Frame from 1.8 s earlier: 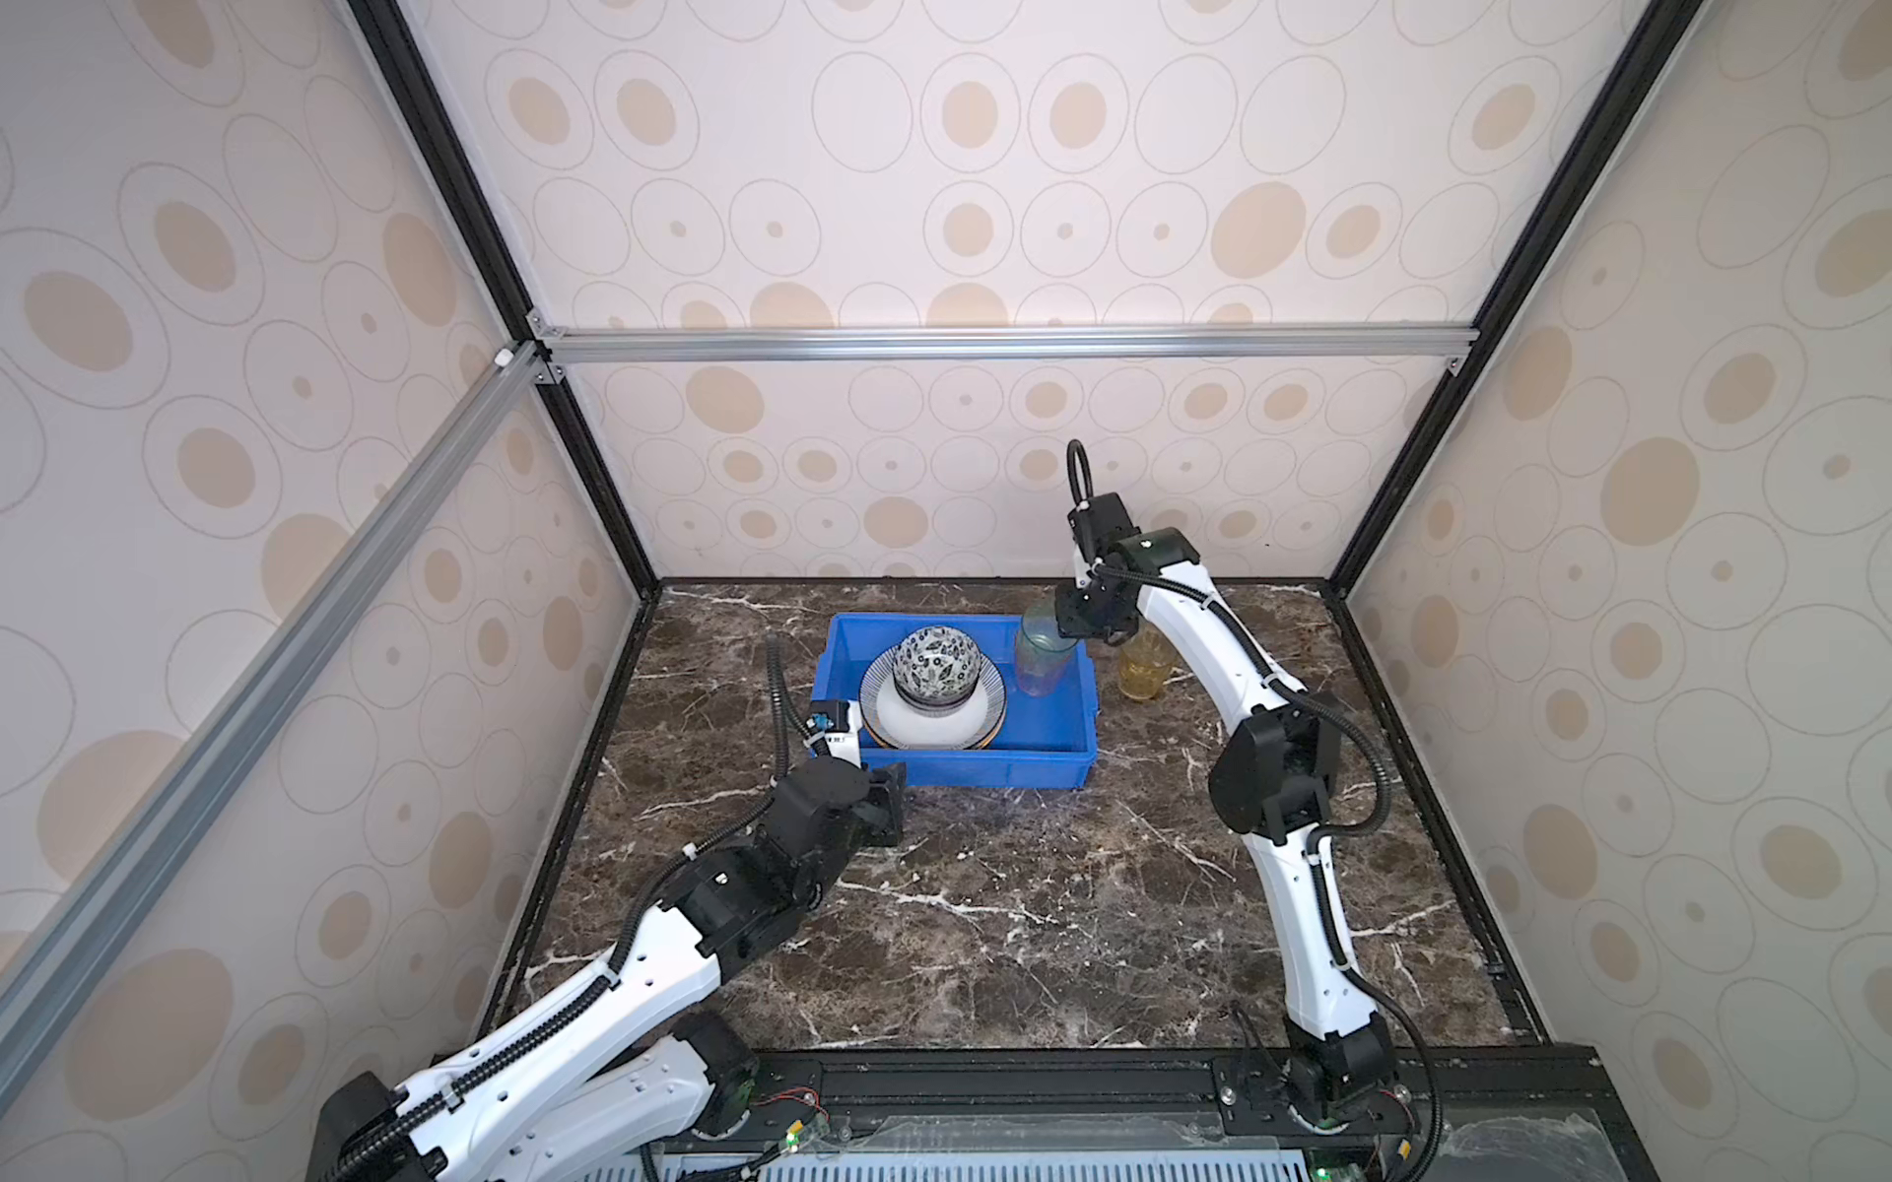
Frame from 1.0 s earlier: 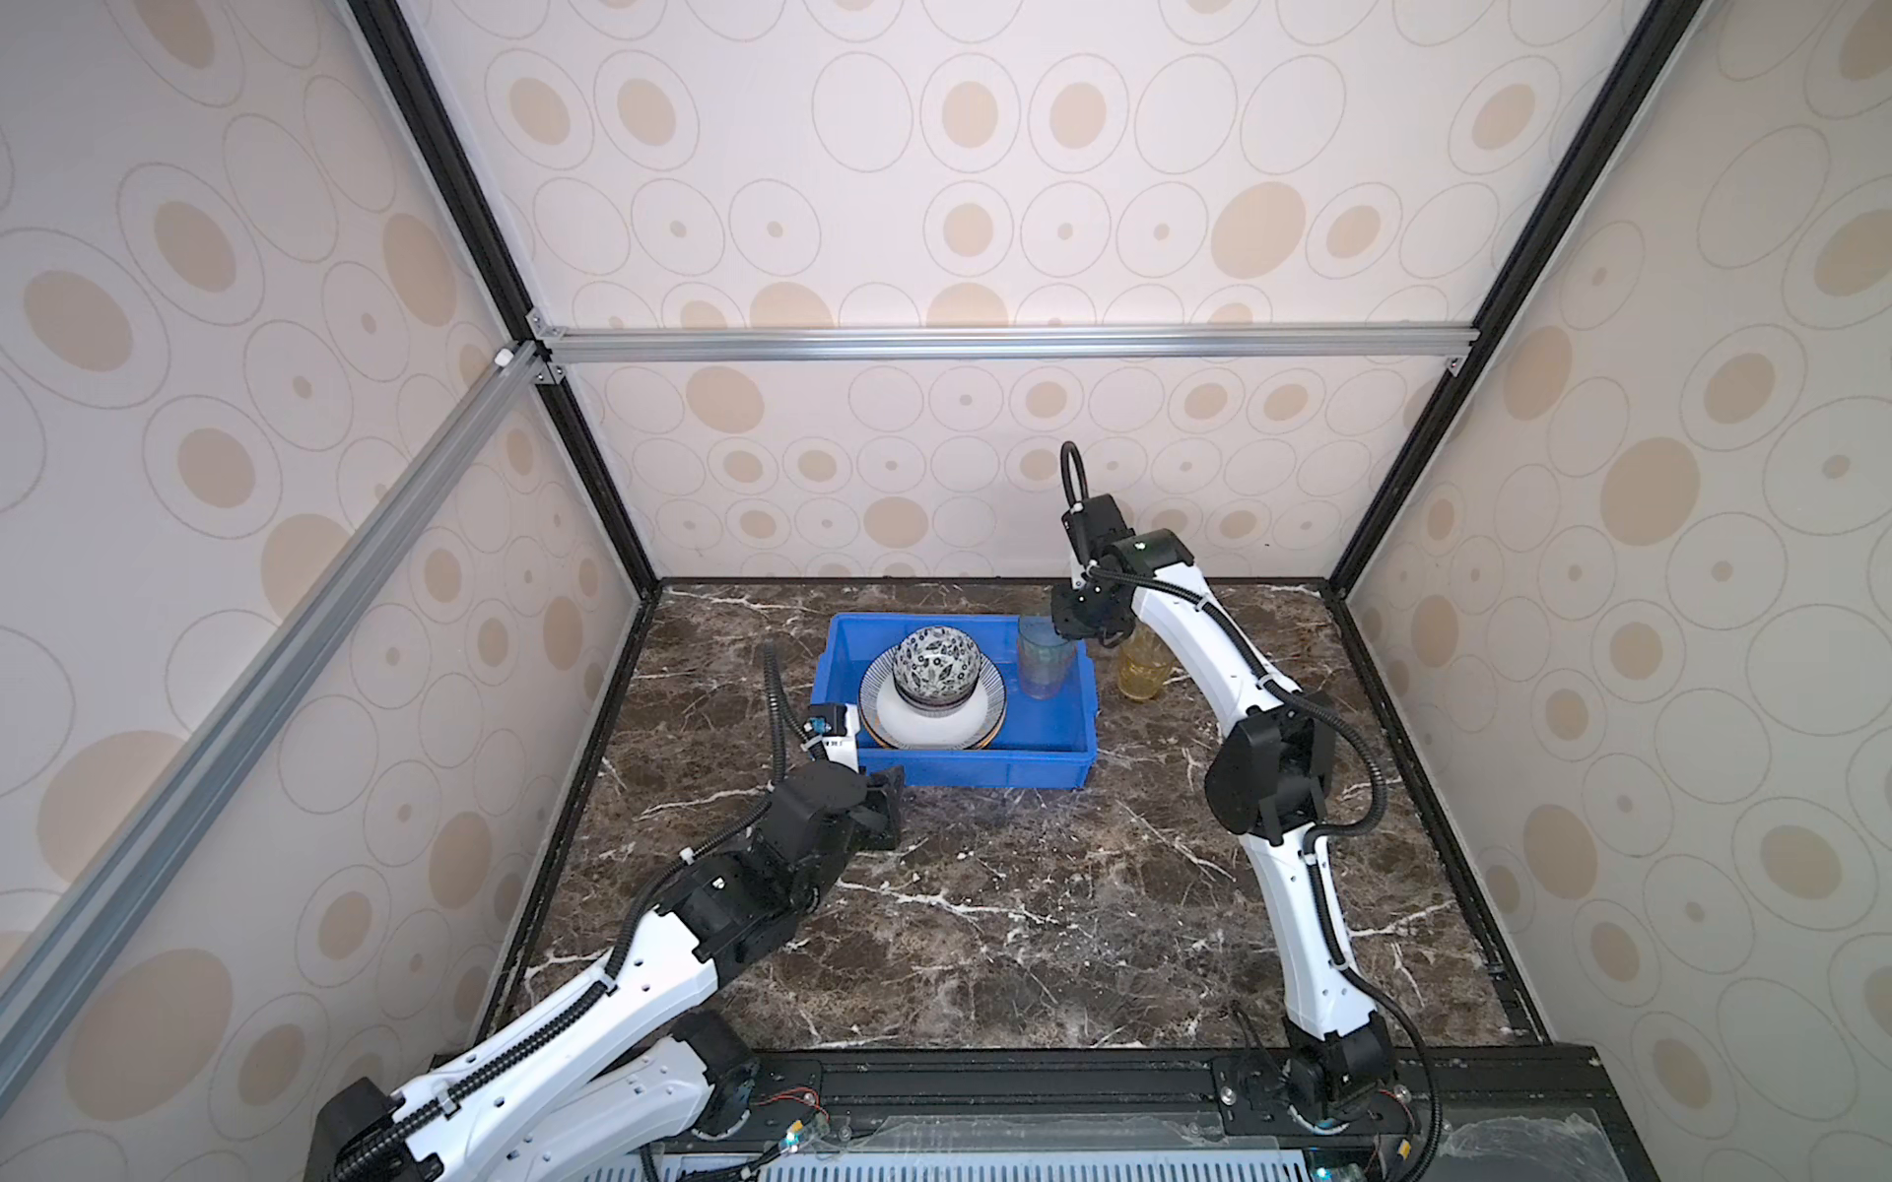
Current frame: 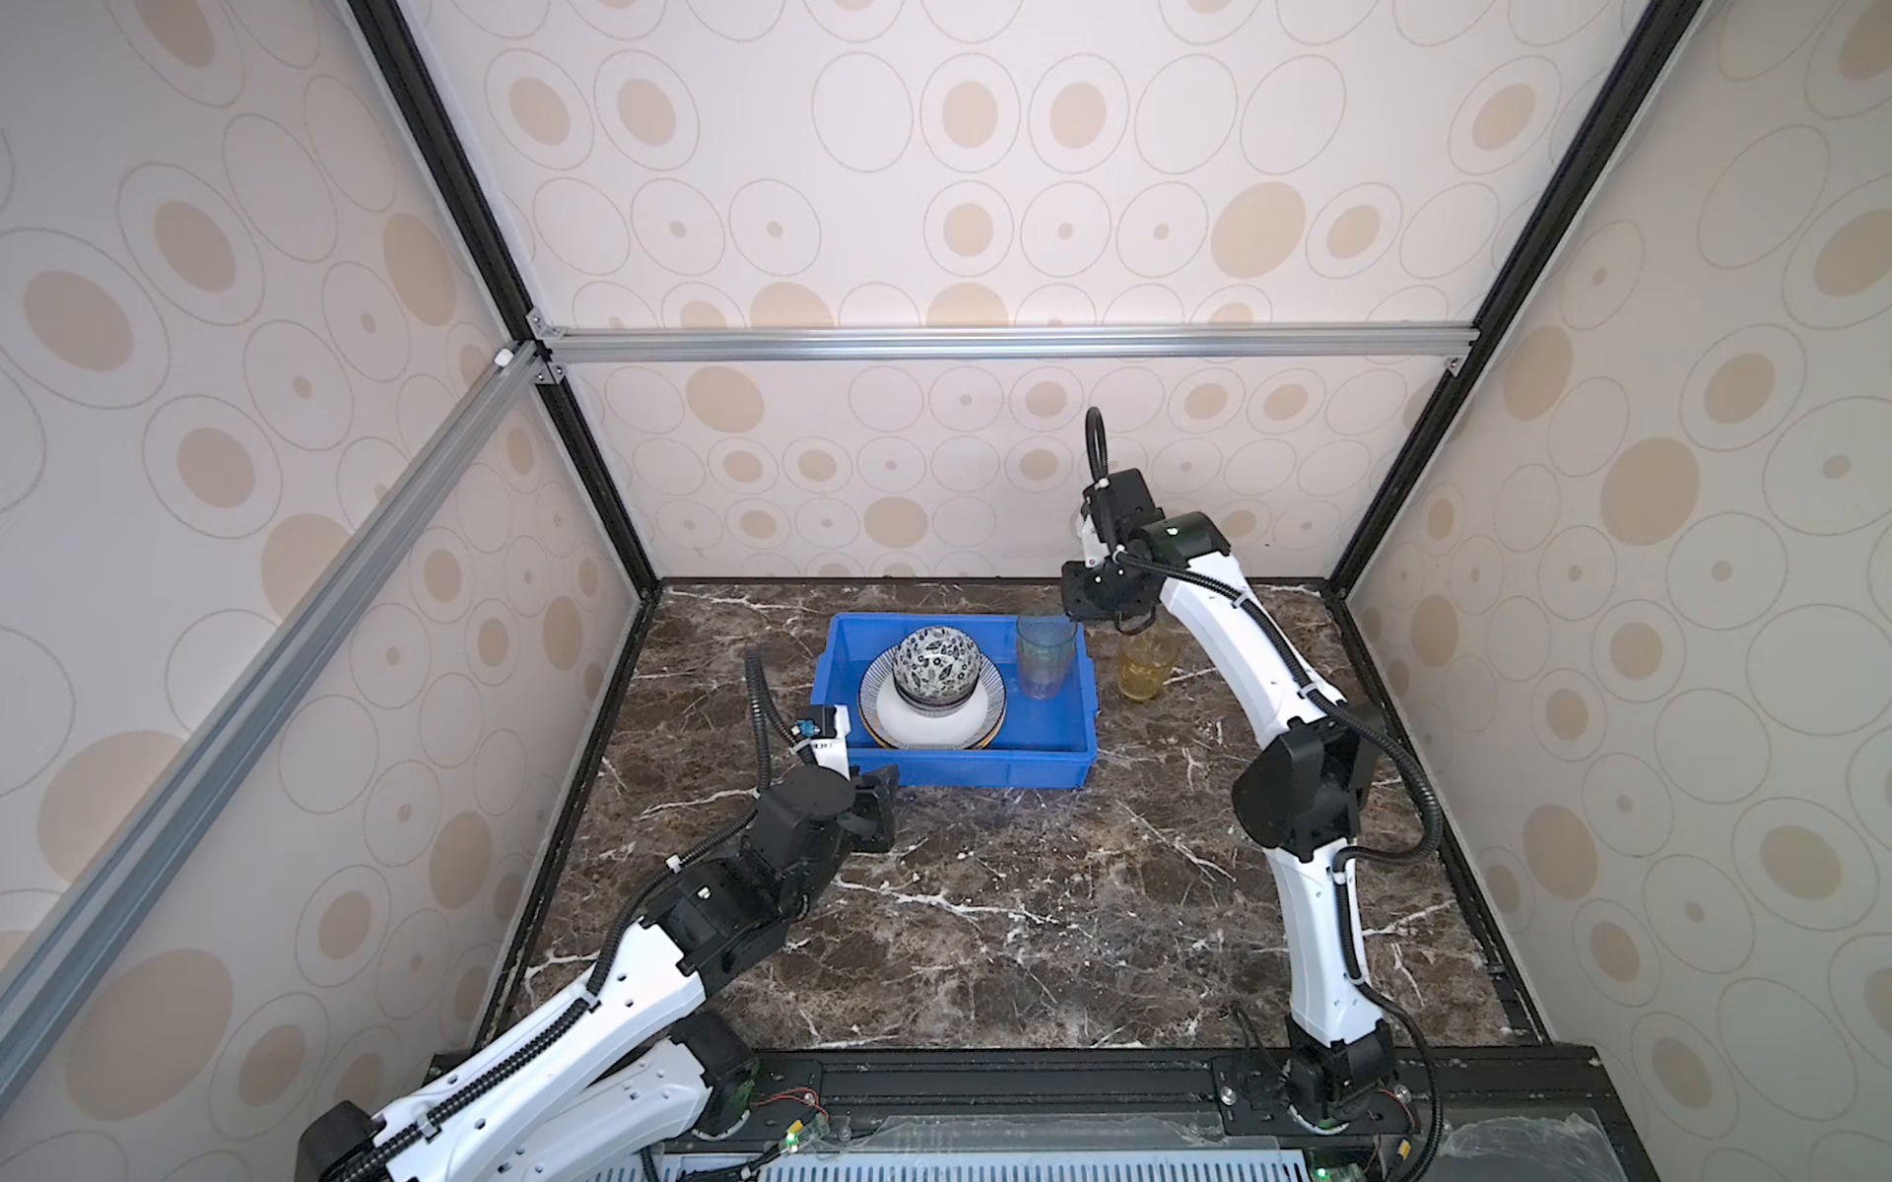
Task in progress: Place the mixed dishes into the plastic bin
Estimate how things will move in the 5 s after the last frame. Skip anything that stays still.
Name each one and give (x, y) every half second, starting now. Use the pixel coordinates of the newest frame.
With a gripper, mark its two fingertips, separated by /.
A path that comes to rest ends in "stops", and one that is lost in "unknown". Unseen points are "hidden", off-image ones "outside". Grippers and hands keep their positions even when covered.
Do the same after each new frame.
robot's left gripper: (864, 771)/(895, 768) (858, 778)/(890, 774) (861, 781)/(893, 777) (869, 785)/(900, 782) (876, 793)/(907, 790) (884, 796)/(915, 794) (896, 801)/(927, 800) (906, 796)/(938, 797) stops
robot's right gripper: (1064, 608)/(1085, 607) (1082, 622)/(1103, 623) (1128, 642)/(1150, 644) (1150, 659)/(1172, 663) (1167, 658)/(1188, 664) stops

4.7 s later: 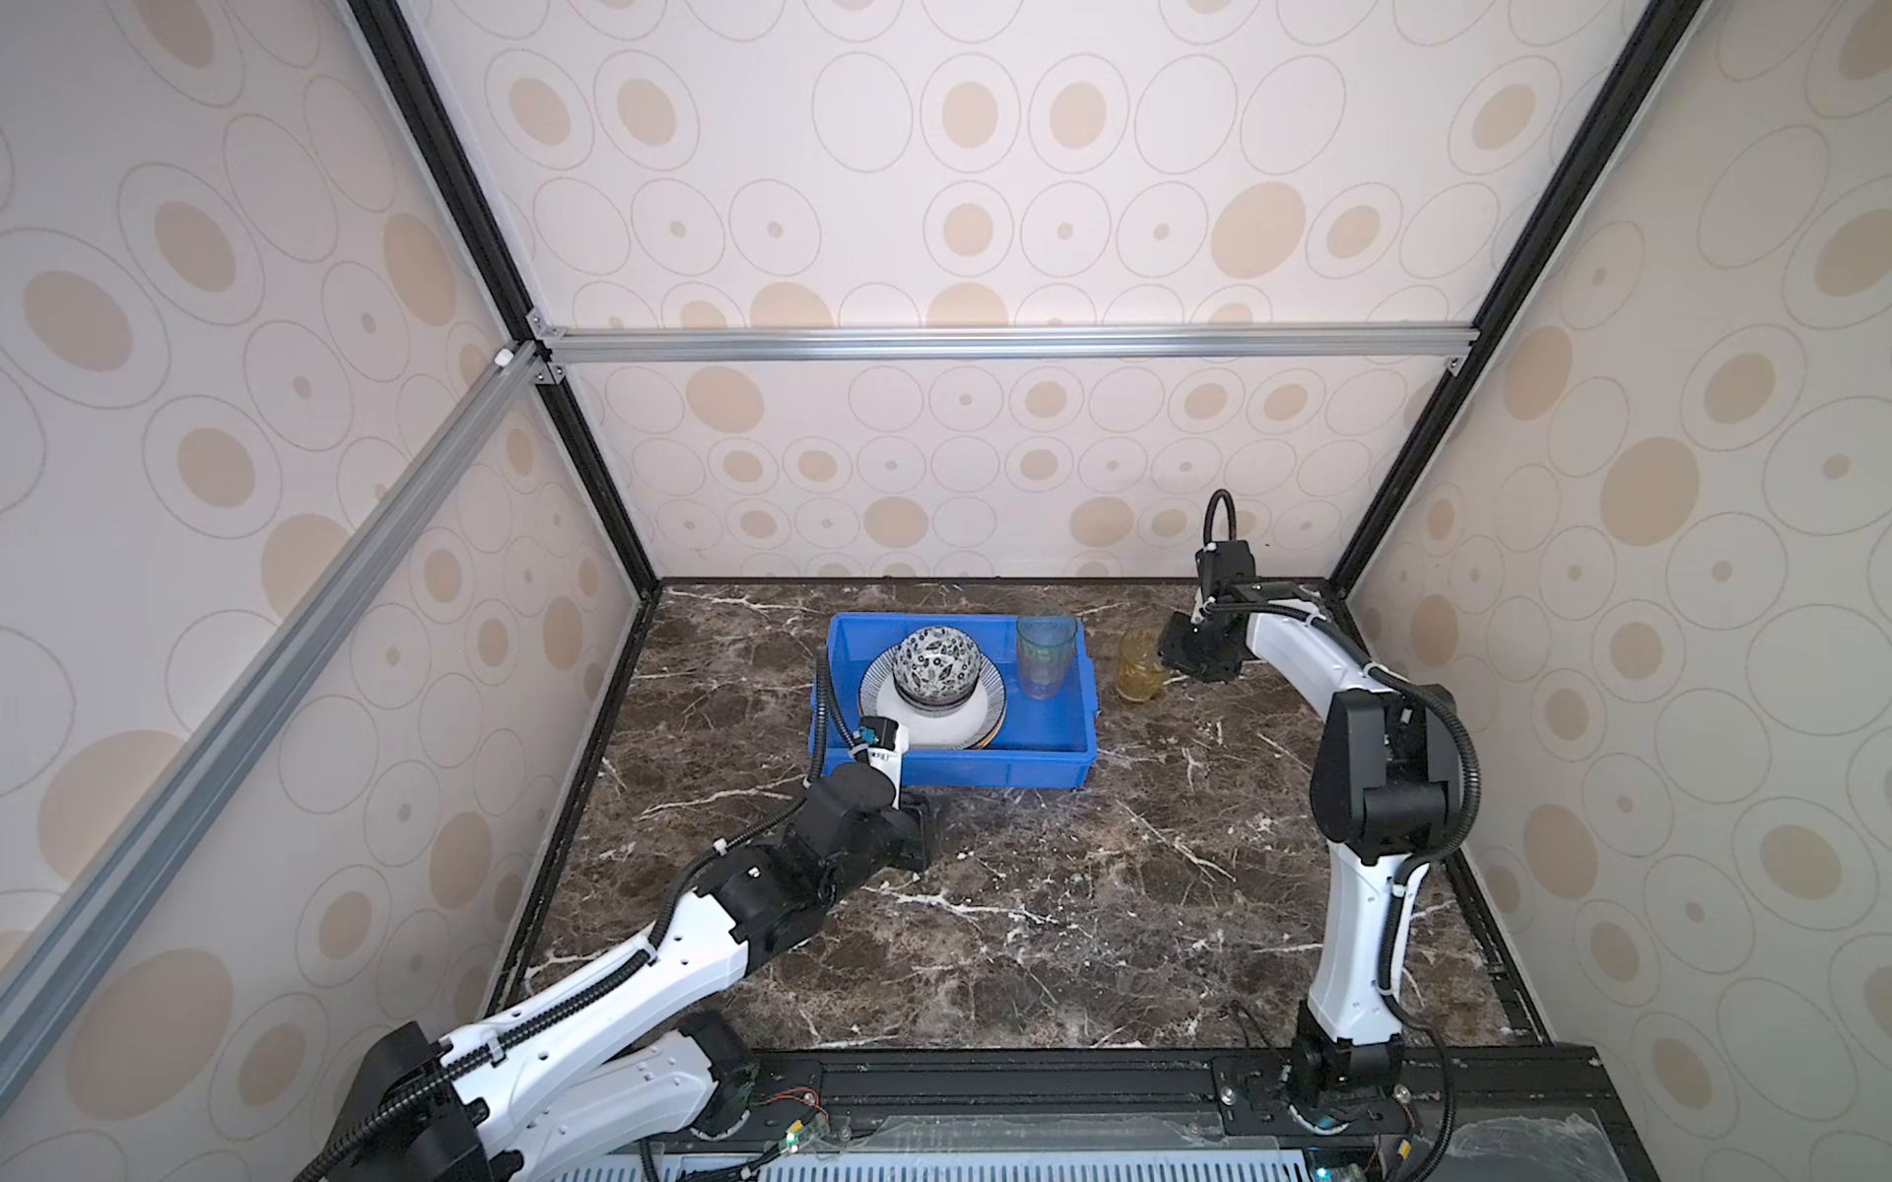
translucent amber cup: (1141, 665) (1141, 663) (1141, 662) (1156, 629) (1135, 621) (1106, 605) (1080, 600) (1062, 601) (1055, 605) stops
robot's right gripper: (1164, 660)/(1179, 666) (1166, 663)/(1172, 666) (1170, 669)/(1172, 670) (1177, 645)/(1179, 645) (1164, 635)/(1165, 636) (1140, 604)/(1142, 605) (1118, 596)/(1120, 596) (1094, 596)/(1096, 596) (1088, 601)/(1090, 601) stops

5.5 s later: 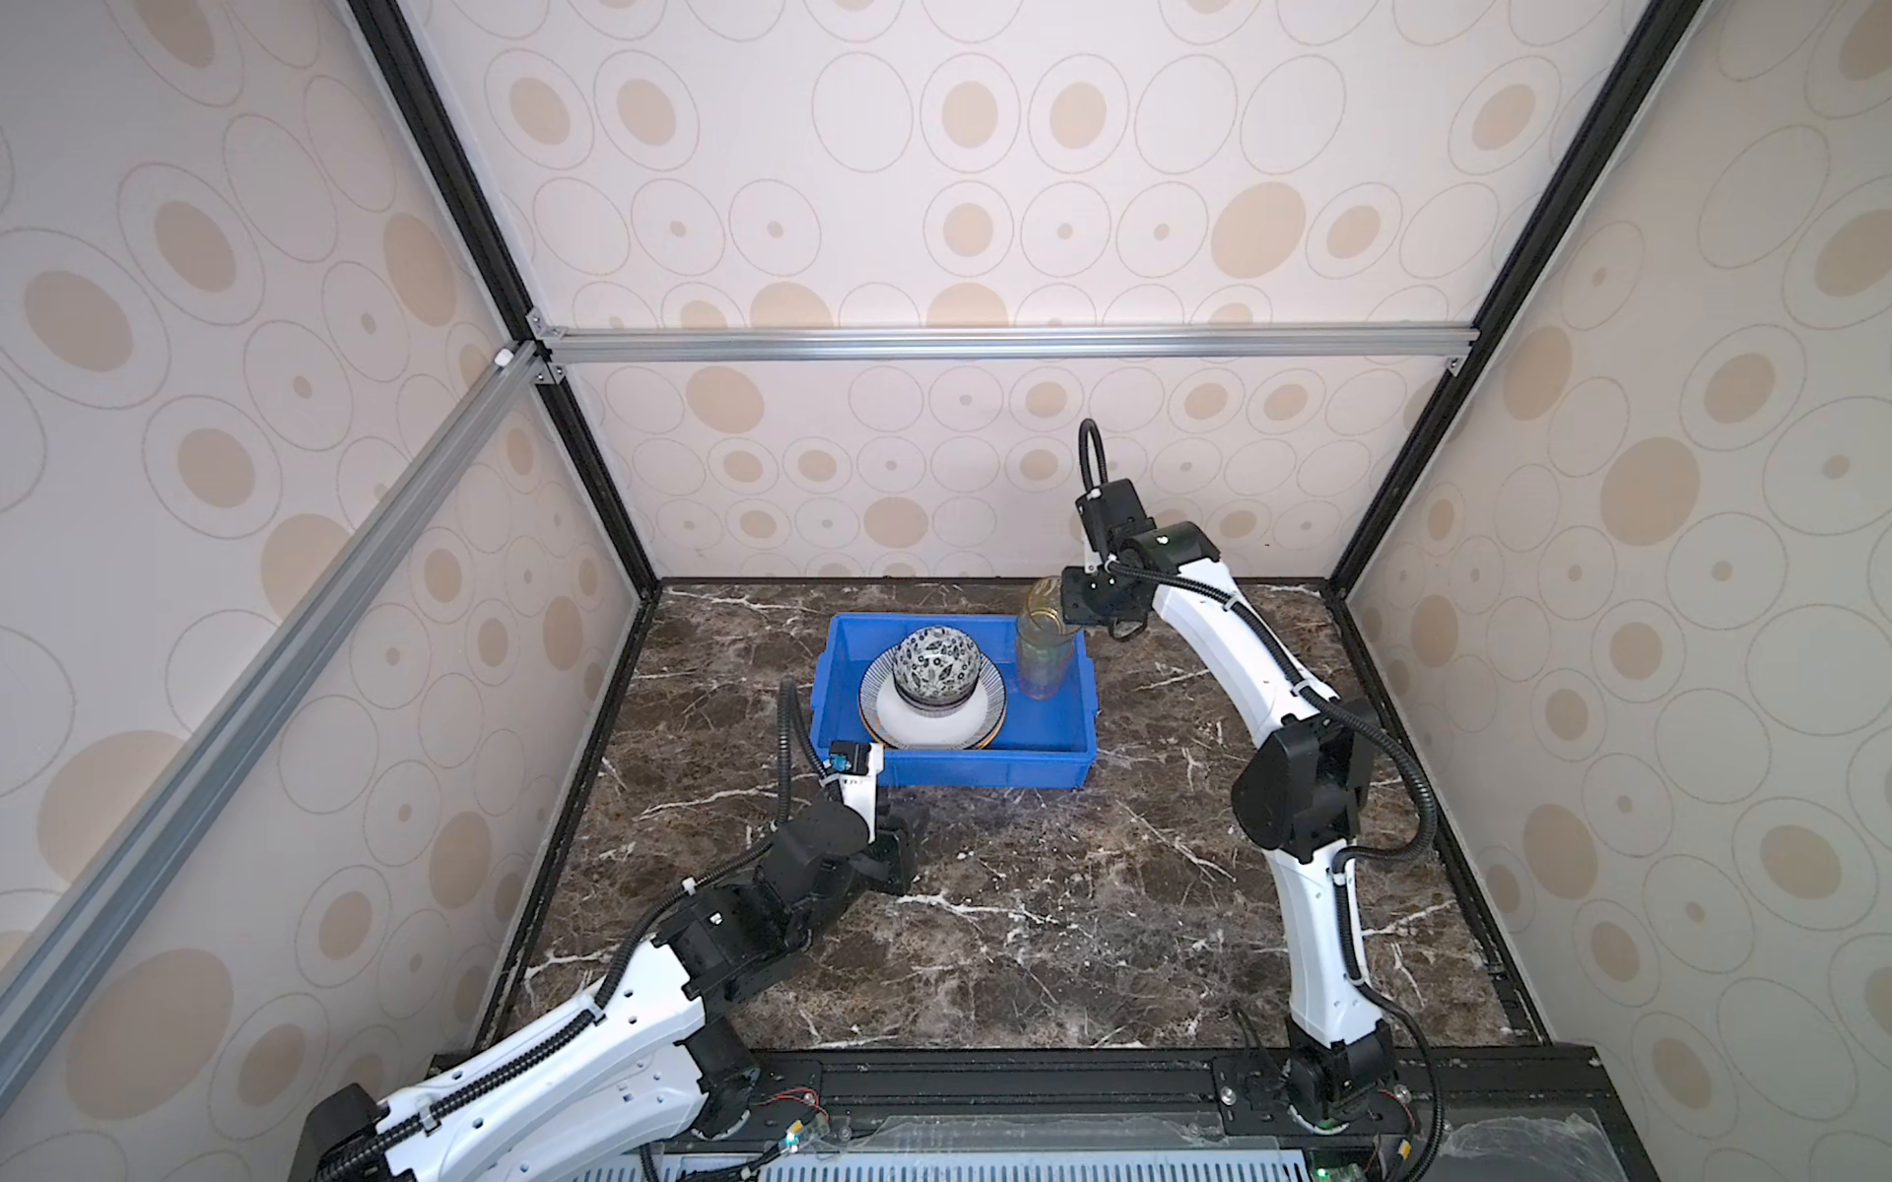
robot's left gripper: (894, 808)/(927, 811) (891, 812)/(924, 815) (890, 808)/(924, 811) (880, 805)/(914, 808) (871, 797)/(907, 799) (868, 769)/(912, 774) (782, 729)/(827, 721) (679, 771)/(718, 749) (677, 748)/(735, 725) (705, 749)/(776, 738) (705, 739)/(778, 728)
robot's right gripper: (1079, 610)/(1080, 610) (1079, 611)/(1081, 611) (1070, 613)/(1091, 613) (1070, 604)/(1095, 604) (1085, 611)/(1117, 610) (1135, 636)/(1175, 633) (1198, 686)/(1241, 688) (1214, 720)/(1258, 726) (1220, 728)/(1265, 729) (1198, 751)/(1244, 746) (1198, 743)/(1247, 738)

